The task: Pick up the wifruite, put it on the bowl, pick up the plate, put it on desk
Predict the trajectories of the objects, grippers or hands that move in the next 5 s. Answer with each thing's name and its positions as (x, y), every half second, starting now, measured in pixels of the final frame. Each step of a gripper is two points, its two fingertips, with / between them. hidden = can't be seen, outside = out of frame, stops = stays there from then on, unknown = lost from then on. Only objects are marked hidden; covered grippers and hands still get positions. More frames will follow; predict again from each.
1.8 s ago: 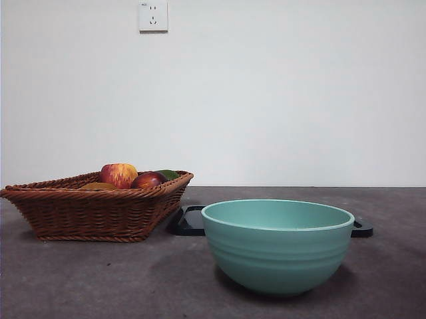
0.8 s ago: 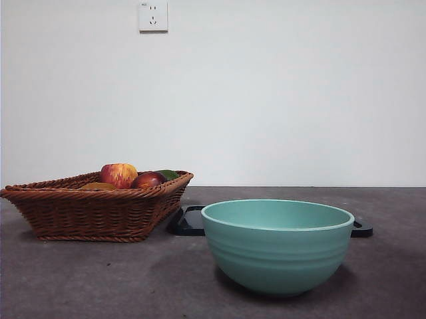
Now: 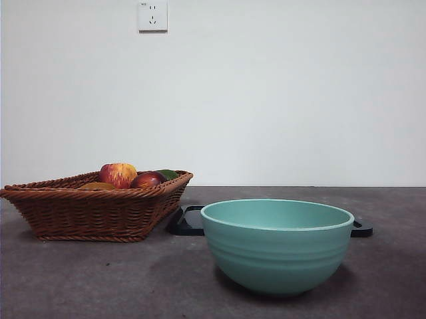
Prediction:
brown kiwi fruit: (99, 199) (99, 199) (99, 199) (99, 199) (99, 199) (99, 199) (99, 199) (99, 199) (98, 198) (126, 134) (197, 156)
left gripper: outside outside outside outside outside outside (67, 151)/(119, 141) (76, 197)/(123, 193) (78, 202)/(118, 199) (105, 134)/(148, 131) (174, 154)/(223, 156)

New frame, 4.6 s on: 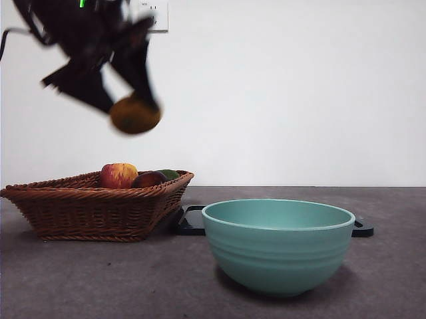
brown kiwi fruit: (135, 115) (215, 168) (269, 215) (277, 240) (281, 241) (281, 241) (281, 241) (281, 241) (281, 241) (277, 239) (272, 236)
teal bowl: (278, 246) (278, 246) (276, 246) (275, 246) (276, 247) (276, 247) (276, 247) (276, 247) (276, 247) (272, 243) (261, 211)
left gripper: (113, 114)/(158, 110) (192, 165)/(242, 169) (246, 211)/(297, 219) (254, 204)/(305, 205) (179, 83)/(215, 69) (80, 35)/(100, 0) (45, 59)/(66, 4) (36, 75)/(61, 10) stops
right gripper: outside outside outside outside outside outside outside (375, 62)/(409, 84) (314, 189)/(347, 203) (305, 222)/(317, 226) (295, 193)/(303, 196)

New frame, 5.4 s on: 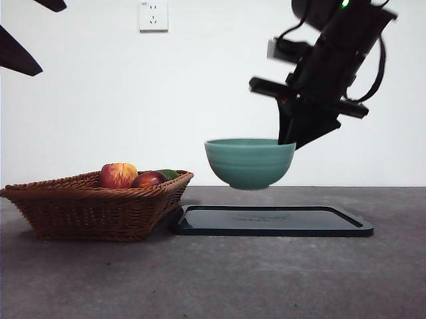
teal bowl: (250, 163) (259, 199) stops
left gripper: (39, 73)/(63, 9) (39, 73)/(63, 9) (39, 73)/(63, 9) (41, 72)/(65, 9) (44, 70)/(68, 7) (44, 70)/(68, 7) (50, 66)/(73, 5) (103, 63)/(126, 12) (201, 81)/(229, 54) (240, 142)/(267, 136) (255, 173)/(280, 176)
right gripper: (282, 148)/(290, 151) (287, 188)/(296, 190) (286, 153)/(305, 159) (312, 56)/(334, 66) (352, 23)/(373, 43) (372, 54)/(388, 79) (376, 56)/(392, 81) (376, 56)/(392, 81) outside outside outside

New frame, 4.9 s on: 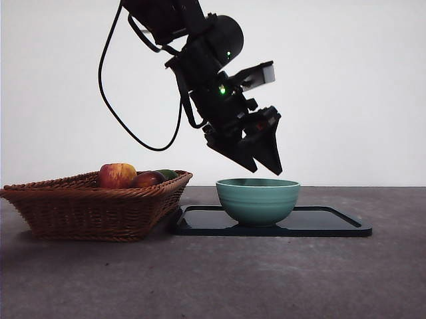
brown kiwi fruit: hidden hidden hidden hidden (219, 70) (153, 0) (115, 34) (101, 116) (98, 167) (99, 199) (104, 197)
left gripper: (255, 171)/(280, 173) (258, 186)/(281, 190) (256, 199)/(278, 202) (250, 166)/(272, 168) (241, 113)/(266, 114) outside (93, 53)/(130, 55) (85, 106)/(122, 108) (82, 157)/(118, 159) (85, 190)/(119, 191) (81, 167)/(129, 160)

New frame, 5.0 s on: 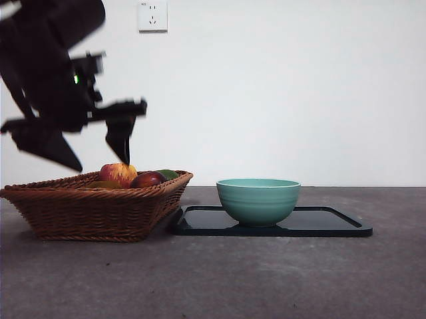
teal bowl: (259, 201) (259, 201) (259, 201) (259, 201) (259, 201) (259, 201) (259, 201) (260, 185) (282, 33) (304, 76) (279, 191)
left gripper: (81, 171)/(128, 165) (82, 89)/(119, 59) (53, 53)/(76, 0) (42, 58)/(63, 0) (42, 58)/(63, 0) (41, 58)/(62, 0) (41, 58)/(62, 0) (38, 60)/(59, 1) stops
right gripper: outside outside outside outside outside (290, 106)/(321, 116) (276, 186)/(305, 192) (289, 171)/(297, 172) (318, 25)/(329, 29) (343, 106)/(356, 113) (317, 170)/(328, 174)

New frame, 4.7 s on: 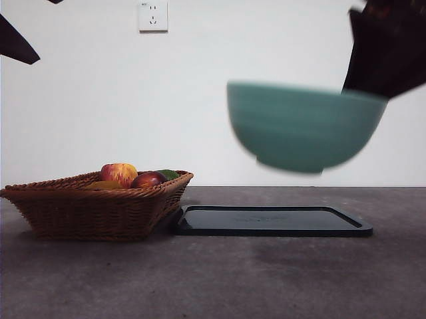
teal bowl: (305, 126) (263, 230) (262, 238) stops
left gripper: (36, 62)/(58, 2) (36, 62)/(58, 2) (36, 62)/(58, 2) (35, 62)/(57, 3) (35, 62)/(57, 3) (35, 62)/(57, 3) (40, 47)/(52, 21) (45, 25)/(50, 18) outside outside outside
right gripper: (343, 106)/(356, 113) (301, 209)/(312, 210) (288, 214)/(322, 215) (299, 114)/(336, 126) (336, 55)/(370, 86) (346, 42)/(379, 77) (358, 53)/(374, 70) (364, 60)/(371, 66) stops

